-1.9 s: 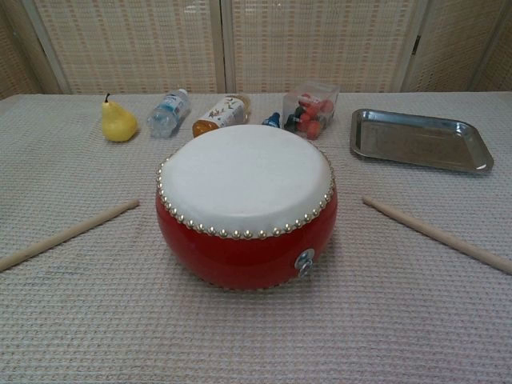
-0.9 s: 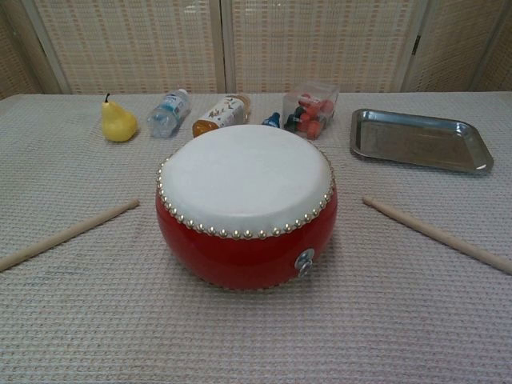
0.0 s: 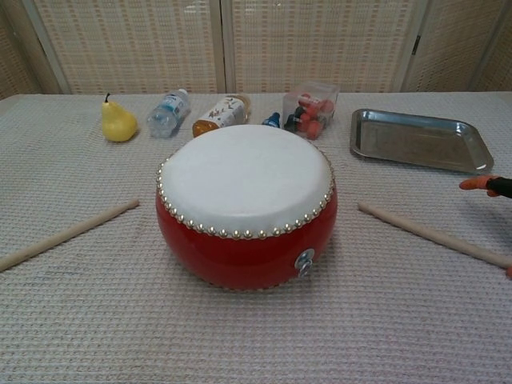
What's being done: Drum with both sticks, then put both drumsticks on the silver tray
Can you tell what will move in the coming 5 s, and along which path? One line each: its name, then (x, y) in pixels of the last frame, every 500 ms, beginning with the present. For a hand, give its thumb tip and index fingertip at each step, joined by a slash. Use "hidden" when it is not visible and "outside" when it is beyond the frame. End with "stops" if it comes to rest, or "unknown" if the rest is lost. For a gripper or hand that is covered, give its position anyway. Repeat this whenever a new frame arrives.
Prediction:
wooden drumstick: (442, 238) (441, 224) (441, 222) (440, 222) (439, 222) (436, 220) (430, 197) (449, 160) (473, 151) (482, 150) (485, 157)
right robot hand: (508, 273)/(462, 186) (503, 237)/(468, 170) (443, 214)/(425, 180) (412, 222)/(400, 198) (405, 224)/(397, 206) (401, 221)/(394, 207) (403, 195)/(395, 180) (446, 146)/(432, 143) (491, 120)/(476, 115) (496, 124)/(479, 115) (496, 136)/(477, 124)

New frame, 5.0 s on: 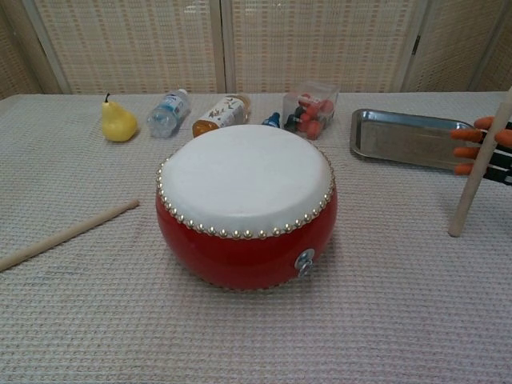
wooden drumstick: (485, 157) (490, 157) (510, 182) (498, 179) (470, 175) (476, 169) (502, 125) (510, 95) (510, 89) stops
wooden drumstick: (61, 238) (61, 238) (61, 238) (61, 238) (61, 238) (61, 238) (61, 238) (61, 238) (61, 238) (56, 258) (24, 271)
left robot hand: outside outside outside outside outside outside (0, 208)/(16, 164) (0, 249)/(40, 207) (0, 273)/(47, 231) (0, 271)/(18, 255) (0, 278)/(0, 252)
right robot hand: (496, 136)/(477, 124) (479, 158)/(475, 148) (460, 187)/(468, 174) (436, 198)/(452, 187) (433, 194)/(446, 187) (462, 190)/(470, 182) outside outside outside outside outside

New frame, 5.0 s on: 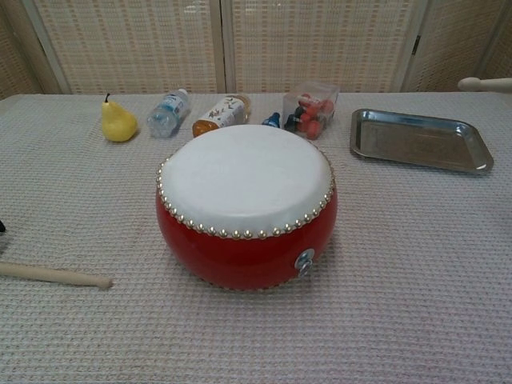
wooden drumstick: (510, 85) (510, 80) (510, 78) (510, 82) (510, 84) (510, 86) (510, 92) (510, 90) (510, 84) (510, 79) (510, 74)
wooden drumstick: (24, 271) (24, 272) (24, 272) (21, 263) (6, 242) (1, 195) (0, 202) (0, 202) (12, 179) (36, 167) (30, 171)
left robot hand: (0, 278)/(0, 252) (18, 281)/(39, 259) (33, 283)/(63, 265) (39, 279)/(56, 269) (35, 268)/(46, 254) (6, 199)/(24, 180) (0, 194)/(4, 172) (0, 190)/(0, 165) (45, 168)/(40, 150) (62, 170)/(55, 155) (69, 189)/(57, 168)

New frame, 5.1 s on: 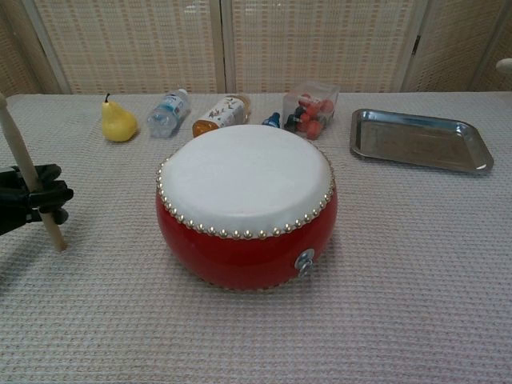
wooden drumstick: (510, 73) (510, 75) (510, 73) (510, 72) (510, 73) (510, 97) (432, 126) (398, 123) (385, 131) (362, 132) (340, 86)
wooden drumstick: (27, 172) (11, 181) (16, 174) (21, 174) (21, 186) (0, 146) (30, 101) (79, 93) (106, 100) (115, 97) (137, 139)
left robot hand: (70, 194)/(58, 171) (75, 200)/(55, 178) (66, 202)/(55, 183) (61, 204)/(50, 190) (42, 214)/(38, 201) (11, 170)/(4, 157) (35, 121)/(21, 110) (82, 118)/(67, 106) (105, 124)/(91, 114) (111, 121)/(97, 111) (128, 156)/(116, 147)
right robot hand: outside outside outside outside outside outside (419, 152)/(436, 139) (398, 143)/(410, 132) (389, 146)/(399, 137) (367, 145)/(377, 137) (348, 103)/(359, 93)

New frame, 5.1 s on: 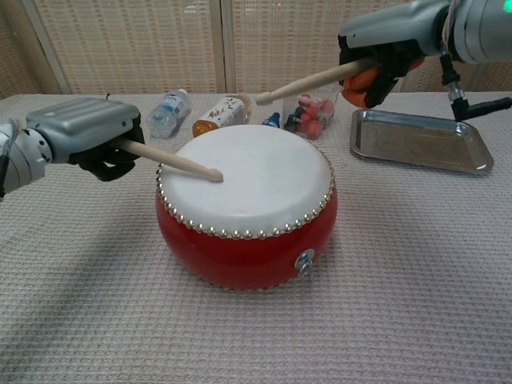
wooden drumstick: (335, 74) (341, 120) (342, 96) (342, 100) (344, 105) (346, 112) (340, 96) (337, 103) (359, 108) (399, 77) (430, 80)
wooden drumstick: (142, 150) (128, 109) (128, 111) (129, 119) (127, 115) (128, 107) (137, 124) (134, 120) (95, 80) (46, 68) (20, 80)
left robot hand: (132, 165)/(120, 156) (118, 129)/(106, 119) (119, 130)/(107, 120) (118, 136)/(106, 127) (117, 134)/(104, 124) (117, 127)/(104, 117) (126, 141)/(113, 132) (123, 138)/(110, 129) (89, 105)/(74, 95) (48, 99)/(31, 88) (24, 110)/(10, 99)
right robot hand: (344, 93)/(355, 82) (350, 134)/(358, 125) (349, 112)/(360, 102) (349, 118)/(359, 108) (351, 121)/(360, 112) (353, 126)/(363, 118) (348, 112)/(359, 102) (344, 119)/(355, 109) (364, 125)/(375, 116) (402, 97)/(412, 88) (426, 100)/(434, 90)

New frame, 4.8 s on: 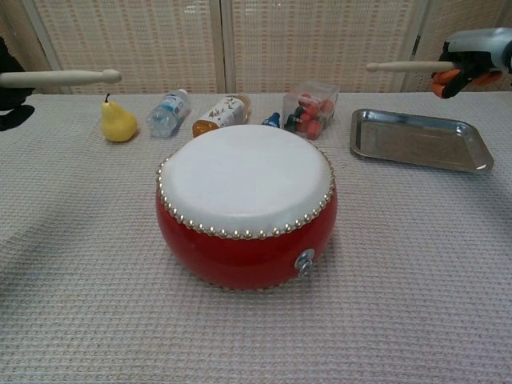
wooden drumstick: (434, 66) (426, 99) (413, 139) (410, 147) stops
wooden drumstick: (29, 79) (6, 82) (1, 76) (33, 80) (104, 96) (149, 104) (183, 98) (200, 95) (203, 96) stops
left robot hand: (32, 109)/(16, 98) (11, 113)/(0, 101) (2, 109)/(0, 97) (35, 109)/(22, 97) (96, 119)/(82, 108) (132, 125)/(121, 114) (159, 120)/(151, 108) (172, 116)/(166, 104) (175, 117)/(169, 104) stops
right robot hand: (434, 86)/(442, 78) (414, 119)/(422, 109) (410, 134)/(406, 98) (396, 111)/(385, 68) (384, 83)/(358, 42) (309, 101)/(292, 70) (246, 110)/(237, 82) (222, 119)/(219, 90) (214, 115)/(214, 92) (210, 108)/(211, 91) (209, 108)/(210, 91)

